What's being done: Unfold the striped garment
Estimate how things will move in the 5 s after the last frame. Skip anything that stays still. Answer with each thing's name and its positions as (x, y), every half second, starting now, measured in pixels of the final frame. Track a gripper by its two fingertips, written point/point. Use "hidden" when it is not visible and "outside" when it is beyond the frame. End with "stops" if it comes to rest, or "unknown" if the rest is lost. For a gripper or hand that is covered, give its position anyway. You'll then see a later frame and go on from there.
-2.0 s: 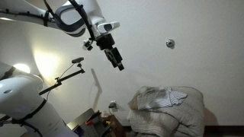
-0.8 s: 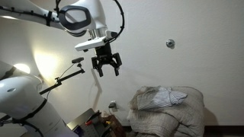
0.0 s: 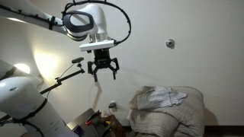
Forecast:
gripper: (115, 79)/(98, 82) (123, 70)/(107, 75) (138, 61)/(122, 69) (149, 61)/(134, 68) (151, 65)/(138, 71) (151, 68)/(137, 72) (157, 74)/(143, 78) (163, 76)/(149, 80) (160, 80)/(149, 84) (161, 81)/(150, 85) (161, 83)/(150, 86)

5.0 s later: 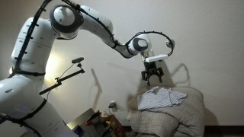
gripper: (161, 83)/(150, 86) (164, 81)/(153, 85) (167, 84)/(158, 88) (169, 85)/(159, 89) (170, 85)/(160, 89) (170, 85)/(161, 89) (170, 85)/(161, 89) (168, 86)/(159, 89) (168, 87)/(159, 91) (167, 89)/(157, 93) (166, 90)/(156, 93)

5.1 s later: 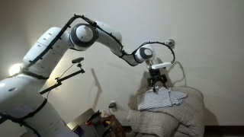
gripper: (165, 89)/(156, 92) (164, 83)/(154, 87) (165, 84)/(155, 88) (165, 87)/(155, 90) (166, 89)/(156, 92) (167, 88)/(157, 91) (167, 88)/(158, 92) (168, 88)/(158, 92) (168, 88)/(159, 92) (167, 89)/(158, 92) (165, 88)/(155, 92)

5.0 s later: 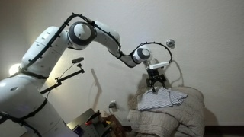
striped garment: (161, 99) (161, 99) (161, 99) (161, 98) (158, 86) (155, 70) (157, 61) (159, 56) (176, 49) (200, 54) (217, 64)
gripper: (165, 88)/(155, 92) (163, 89)/(157, 92) (162, 90)/(161, 90) (162, 88)/(161, 88) (155, 66)/(154, 66) (147, 42)/(147, 43) (143, 21)/(143, 21) outside outside outside outside

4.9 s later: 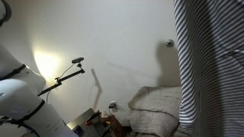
striped garment: (215, 61) (223, 72) (211, 85) (199, 95) (191, 100) (187, 102) (184, 104) (181, 105) (178, 106) stops
gripper: outside outside outside (164, 37)/(163, 37) (147, 60)/(147, 60) (132, 78)/(132, 78) (125, 89)/(125, 89) (119, 95)/(118, 95) (112, 98)/(111, 98) (104, 98)/(104, 98) (106, 98)/(105, 98)

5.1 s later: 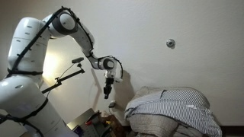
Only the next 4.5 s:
gripper: (107, 98)/(106, 99) (115, 93)/(112, 94) (132, 76)/(129, 80) (151, 63)/(147, 70) (171, 61)/(164, 70) (176, 73)/(169, 79) (170, 80)/(168, 82) (166, 85)/(166, 85) (162, 93)/(161, 94) (165, 94)/(165, 94)

